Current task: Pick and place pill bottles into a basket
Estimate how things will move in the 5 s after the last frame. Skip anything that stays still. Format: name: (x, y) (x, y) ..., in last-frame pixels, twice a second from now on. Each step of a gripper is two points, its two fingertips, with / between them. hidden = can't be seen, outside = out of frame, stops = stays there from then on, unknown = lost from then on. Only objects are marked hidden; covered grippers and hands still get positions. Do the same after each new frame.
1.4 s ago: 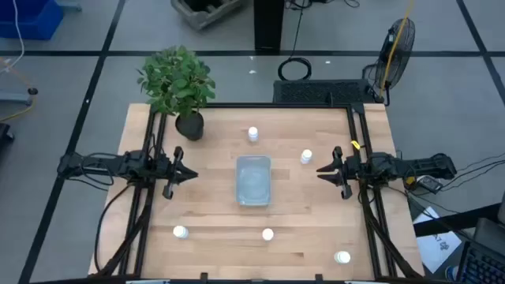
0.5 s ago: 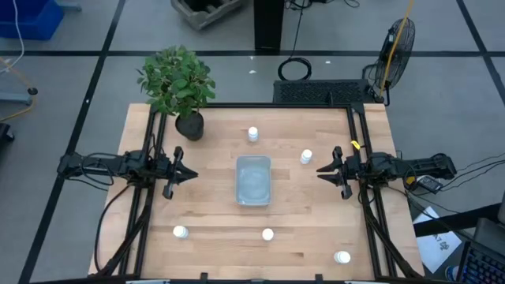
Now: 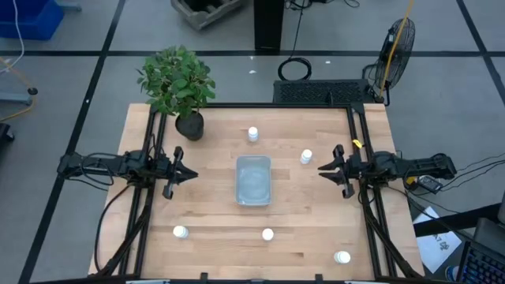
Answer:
robot's right gripper: (320, 173)/(319, 168) (324, 154)/(324, 151) (314, 166)/(314, 166) (298, 161)/(299, 156) (297, 145)/(306, 132) (301, 149)/(312, 137) (300, 152)/(311, 141) (303, 158)/(313, 146) (299, 160)/(308, 149) (301, 159)/(308, 151) (302, 158)/(307, 153)

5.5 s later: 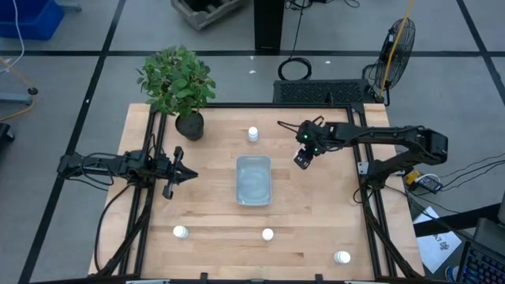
white pill bottle: (302, 151) (282, 147) (266, 153) (264, 155) (262, 163) (260, 171) stops
robot's right gripper: (297, 154)/(302, 149) (282, 148)/(285, 143) (269, 154)/(271, 147) (266, 157)/(268, 149) (260, 167)/(261, 160) (259, 172)/(260, 166) (260, 174)/(261, 167) (261, 175)/(262, 167) (260, 176)/(261, 165) (268, 180)/(268, 168) (299, 218)/(301, 203)

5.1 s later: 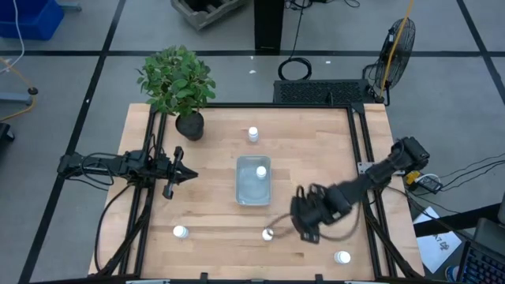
white pill bottle: (342, 257) hidden (342, 257) (342, 257) (342, 257) (342, 257) (339, 257) (327, 242) (305, 215) (273, 196) (260, 168)
robot's right gripper: (304, 226)/(308, 210) (324, 248)/(332, 233) (336, 260)/(346, 247) (337, 265)/(347, 253) (339, 266)/(348, 256) (341, 266)/(348, 258) (338, 260)/(343, 254) (327, 246)/(331, 239) (306, 219)/(309, 212) (276, 199)/(278, 191) (263, 171)/(264, 163)

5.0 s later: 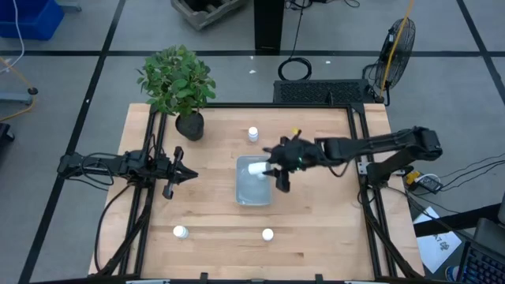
white pill bottle: (260, 168) (252, 163) (253, 172) (253, 180) (259, 187) (262, 190) (264, 190) (265, 189) (265, 189) hidden (265, 189)
robot's right gripper: (263, 171)/(264, 163) (255, 166)/(256, 158) (252, 169)/(253, 162) (255, 180)/(255, 173) (264, 192)/(263, 185) (269, 194)/(268, 186) (269, 194)/(267, 184) (268, 196)/(266, 183) (266, 193)/(265, 179) (267, 221)/(263, 206) (267, 238)/(261, 222)

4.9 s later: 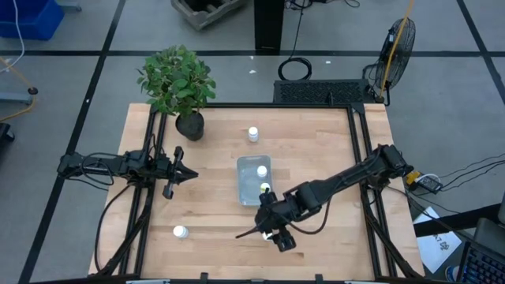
white pill bottle: (267, 234) (267, 234) (267, 234) (267, 234) (267, 234) (267, 234) hidden hidden (256, 199) (249, 168) (248, 163)
robot's right gripper: (267, 238)/(261, 221) (268, 239)/(262, 223) (268, 243)/(261, 226) (268, 245)/(261, 228) (269, 245)/(262, 228) (268, 243)/(262, 228) (267, 241)/(264, 233) (265, 239)/(262, 231) (261, 201)/(259, 191) (251, 166)/(251, 156) (245, 165)/(245, 158)

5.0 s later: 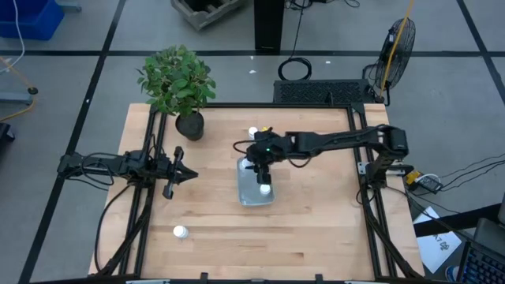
white pill bottle: (248, 163) (249, 171) (249, 174) stops
robot's right gripper: (245, 165)/(245, 158) (248, 174)/(248, 166) (247, 177)/(247, 170) (246, 178)/(246, 170) (245, 177)/(244, 168) (245, 177)/(244, 166) (243, 171)/(242, 158) (249, 136)/(250, 125) (250, 131)/(252, 121) (249, 132)/(251, 123) (250, 134)/(252, 125)

